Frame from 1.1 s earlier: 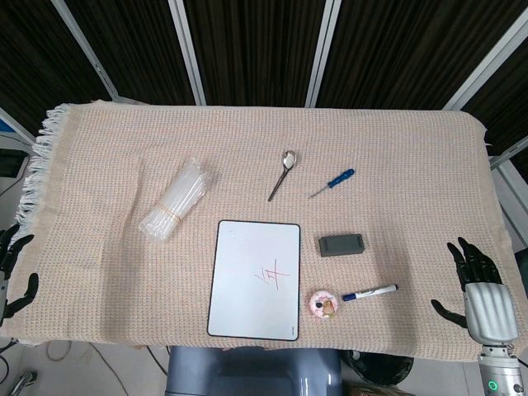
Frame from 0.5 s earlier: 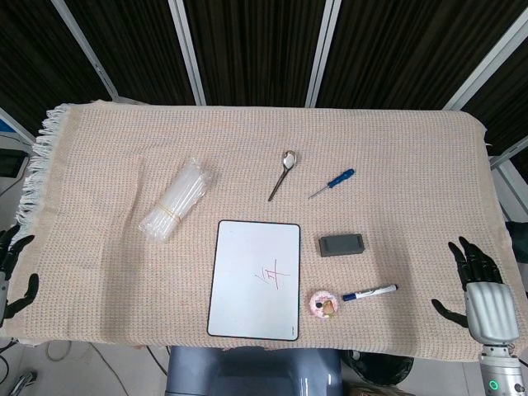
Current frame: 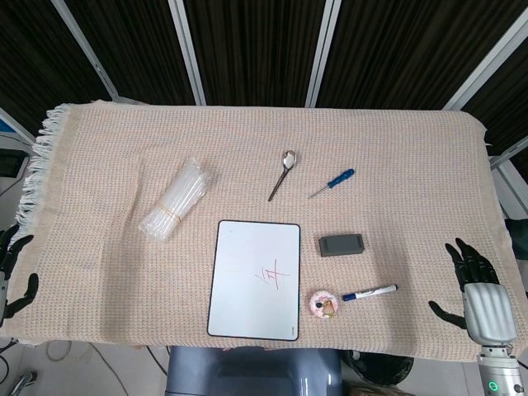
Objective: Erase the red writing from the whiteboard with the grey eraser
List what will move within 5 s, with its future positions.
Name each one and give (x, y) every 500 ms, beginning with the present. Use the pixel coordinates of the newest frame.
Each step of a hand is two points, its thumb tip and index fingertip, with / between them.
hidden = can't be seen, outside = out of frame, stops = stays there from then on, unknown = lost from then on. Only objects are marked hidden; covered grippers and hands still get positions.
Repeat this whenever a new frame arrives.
grey eraser: (342, 245) (342, 245) (342, 245) (342, 245) (342, 245) (341, 245) (338, 246) (321, 244) (286, 246) (269, 258) (268, 277)
right robot hand: (430, 302)/(446, 244) (410, 296)/(413, 236) (376, 279)/(364, 225) (356, 265)/(345, 224) (342, 258)/(332, 227) (337, 257)/(329, 231) (333, 256)/(327, 234) (316, 255)/(310, 233) (281, 257)/(274, 236) (265, 269)/(258, 248) (265, 289)/(256, 267)

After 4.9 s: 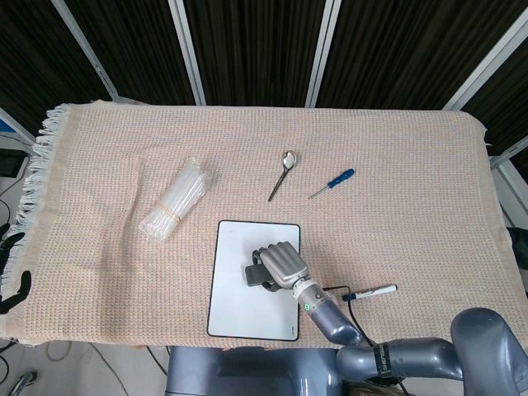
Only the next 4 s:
grey eraser: (267, 272) (273, 297) (281, 272) (299, 244) (329, 232) (348, 247) (351, 263) stops
right robot hand: (264, 284)/(255, 262) (271, 309)/(260, 287) (276, 283)/(269, 262) (292, 255)/(288, 233) (322, 242)/(319, 220) (343, 258)/(338, 236) (347, 274)/(340, 247) (361, 280)/(348, 231) (407, 288)/(407, 229)

